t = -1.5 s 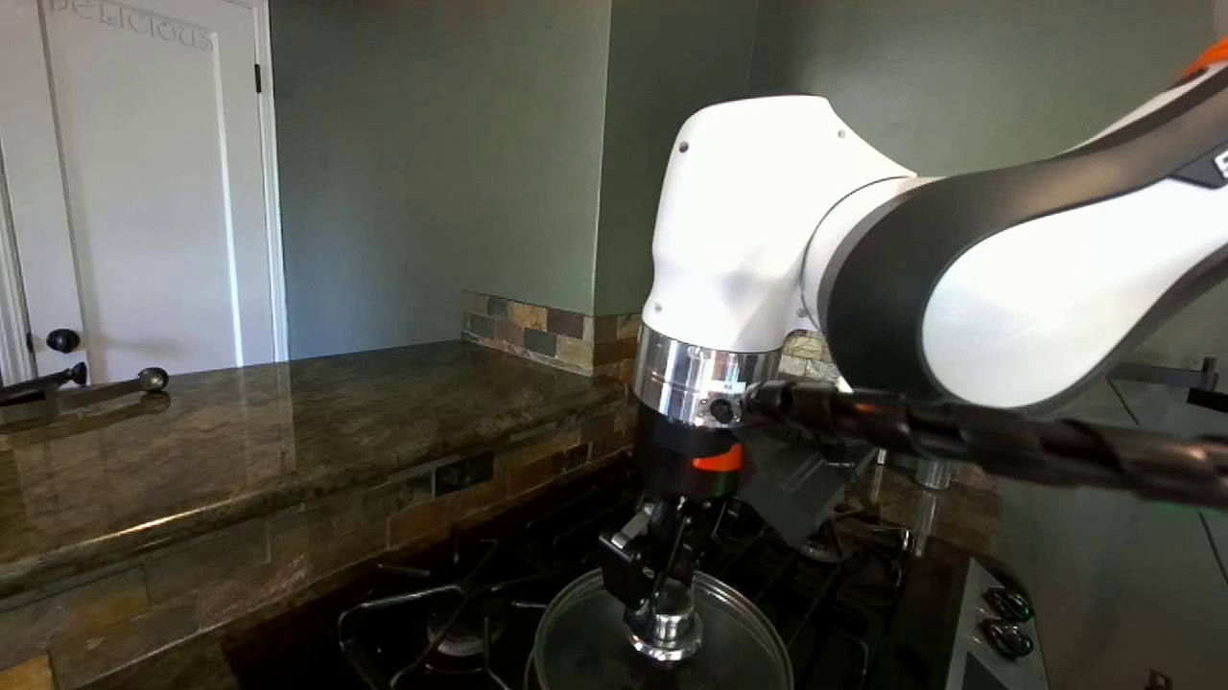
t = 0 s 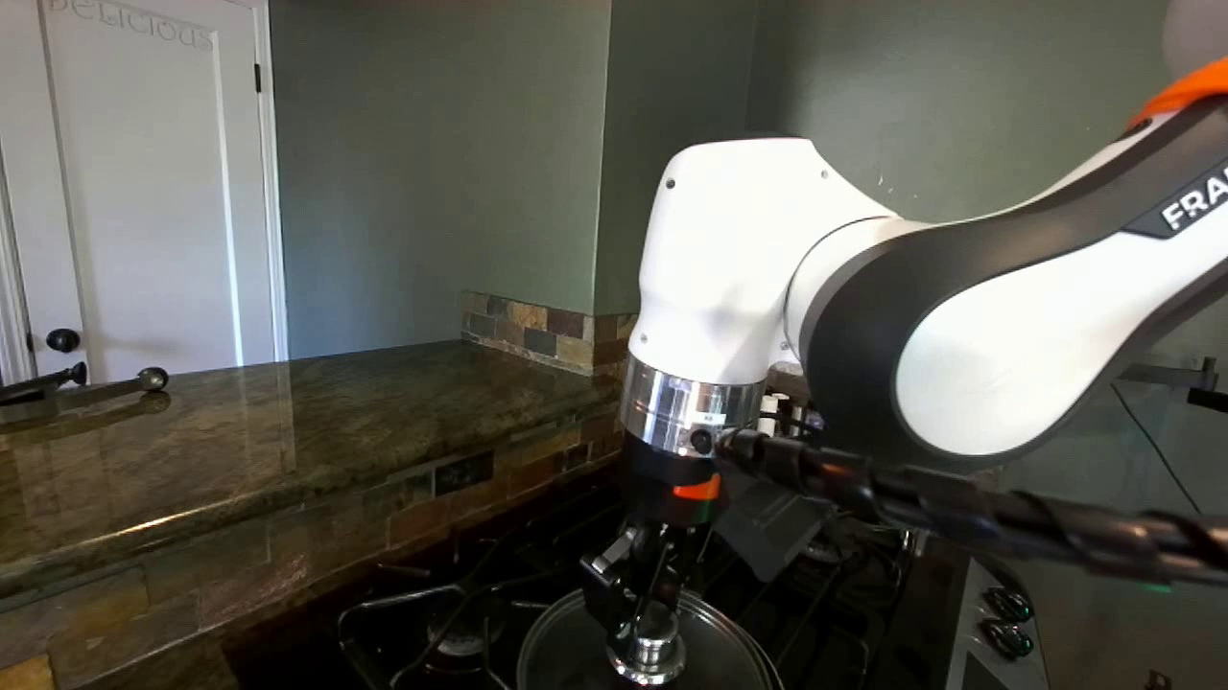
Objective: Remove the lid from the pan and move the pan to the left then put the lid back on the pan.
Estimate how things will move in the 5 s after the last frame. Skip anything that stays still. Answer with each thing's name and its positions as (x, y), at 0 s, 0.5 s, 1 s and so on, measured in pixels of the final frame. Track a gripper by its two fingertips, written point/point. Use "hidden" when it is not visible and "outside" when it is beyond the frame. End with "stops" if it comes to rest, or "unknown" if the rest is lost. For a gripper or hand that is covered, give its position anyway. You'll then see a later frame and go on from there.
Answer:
gripper: (659, 613)/(623, 646) (664, 615)/(630, 649) (666, 615)/(632, 649) (666, 608)/(631, 640) (679, 610)/(644, 644) (671, 607)/(636, 641) (670, 616)/(636, 650) (668, 600)/(616, 649) (651, 514)/(576, 554) (652, 424)/(576, 444) (651, 415)/(574, 433)

